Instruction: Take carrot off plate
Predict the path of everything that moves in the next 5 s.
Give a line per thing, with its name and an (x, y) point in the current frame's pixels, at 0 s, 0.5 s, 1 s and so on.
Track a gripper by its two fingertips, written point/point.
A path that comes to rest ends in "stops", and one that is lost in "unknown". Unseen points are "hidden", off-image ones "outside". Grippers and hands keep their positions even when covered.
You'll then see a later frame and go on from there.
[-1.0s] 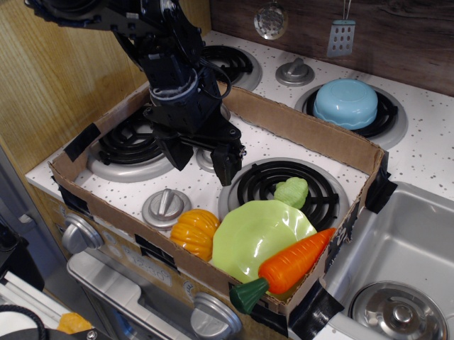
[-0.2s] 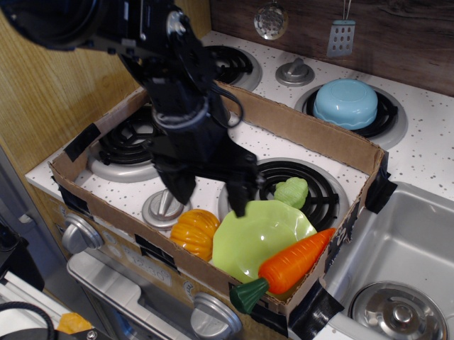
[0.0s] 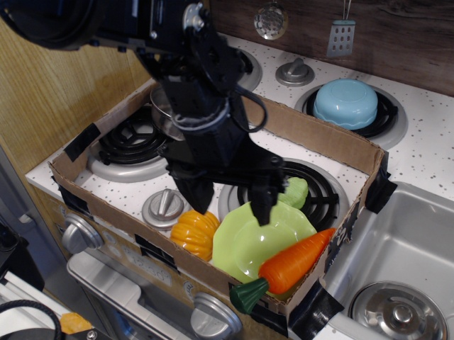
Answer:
orange toy carrot: (287, 267) (287, 267) (285, 266) (286, 265) (284, 246) (239, 178) (195, 144) (176, 158) (153, 165) (150, 167) (150, 173)
black robot gripper: (202, 212)/(263, 225) (235, 246)/(295, 261) (250, 271)/(309, 285) (259, 270)/(307, 281) (260, 249)/(304, 261) (222, 179)/(251, 196) (180, 147)/(196, 169) (161, 167)/(172, 192) (142, 174)/(150, 199) (141, 165)/(148, 194) (144, 158)/(151, 189)

